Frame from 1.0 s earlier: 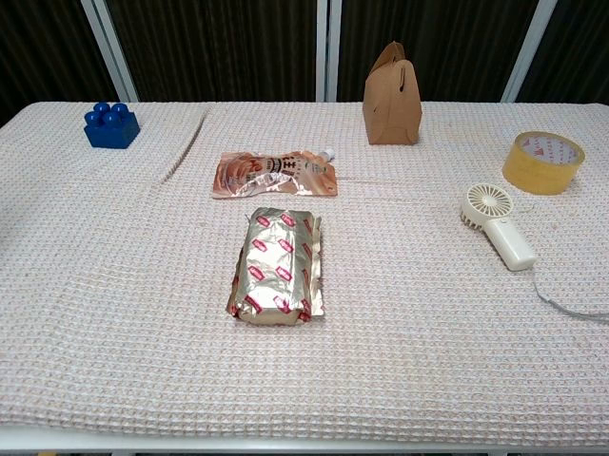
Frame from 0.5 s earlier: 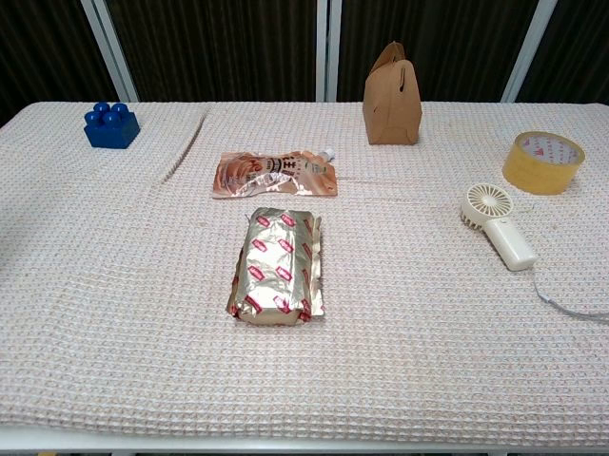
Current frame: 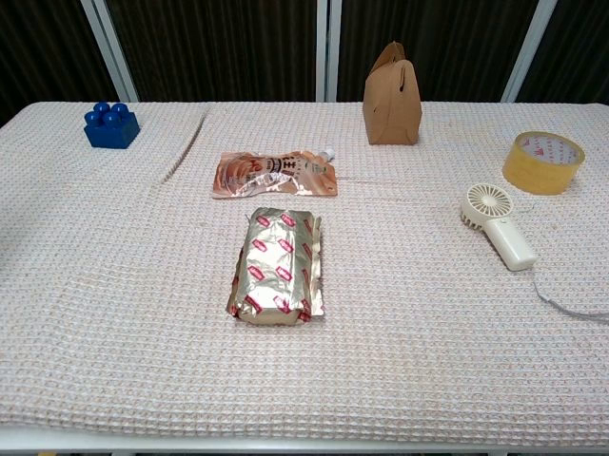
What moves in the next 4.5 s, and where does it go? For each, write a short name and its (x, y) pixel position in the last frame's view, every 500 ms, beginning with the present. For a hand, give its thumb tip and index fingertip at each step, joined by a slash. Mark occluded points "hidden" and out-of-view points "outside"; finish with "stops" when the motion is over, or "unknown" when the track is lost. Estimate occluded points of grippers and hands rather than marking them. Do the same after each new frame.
robot hand: outside outside outside (599, 255)/(542, 215) (564, 255)/(508, 218) (555, 256)/(500, 218) (554, 259)/(499, 216) (559, 237)/(505, 198) outside outside

